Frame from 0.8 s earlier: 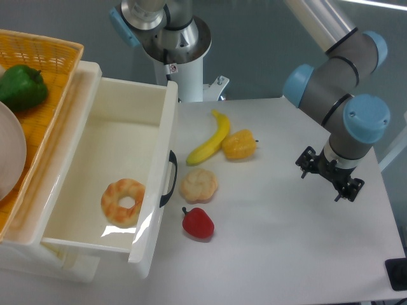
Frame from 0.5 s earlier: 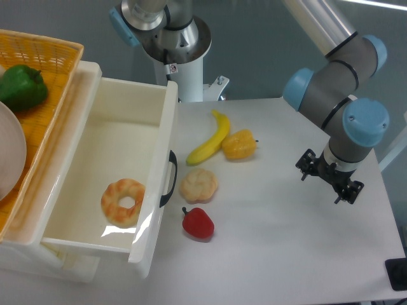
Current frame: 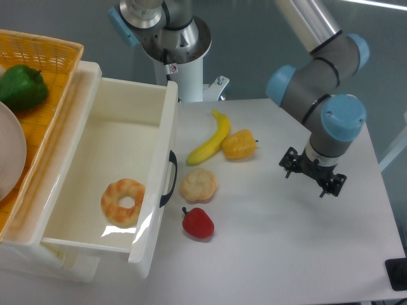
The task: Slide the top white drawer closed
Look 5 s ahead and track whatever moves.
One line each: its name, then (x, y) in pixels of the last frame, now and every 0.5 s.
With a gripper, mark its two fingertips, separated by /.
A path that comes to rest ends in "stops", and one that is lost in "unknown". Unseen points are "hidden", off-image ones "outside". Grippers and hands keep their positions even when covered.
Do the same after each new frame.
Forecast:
white drawer with black handle: (113, 173) (113, 173) (113, 173) (113, 173) (113, 173) (111, 173) (102, 172) (93, 171) (82, 170) (70, 170) (59, 169)
glazed donut: (123, 202) (123, 202) (123, 202) (123, 202) (123, 202) (121, 202) (111, 201) (101, 200) (89, 199) (75, 198) (62, 198)
gripper: (320, 192)/(288, 175) (293, 197)/(264, 188) (250, 208)/(247, 207) (208, 196)/(208, 196) (187, 184)/(187, 184) (177, 185)/(177, 185) (170, 183)/(170, 183) (158, 179)/(158, 179) (144, 177)/(144, 177) (132, 177)/(132, 177) (116, 176)/(116, 176)

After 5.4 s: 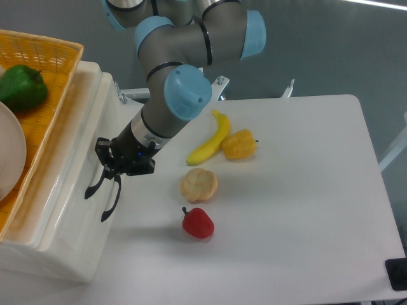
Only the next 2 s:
gripper: (108, 175)/(108, 175) (103, 174)/(103, 174) (155, 180)/(153, 179) (263, 203)/(245, 199) (335, 195)/(298, 187)

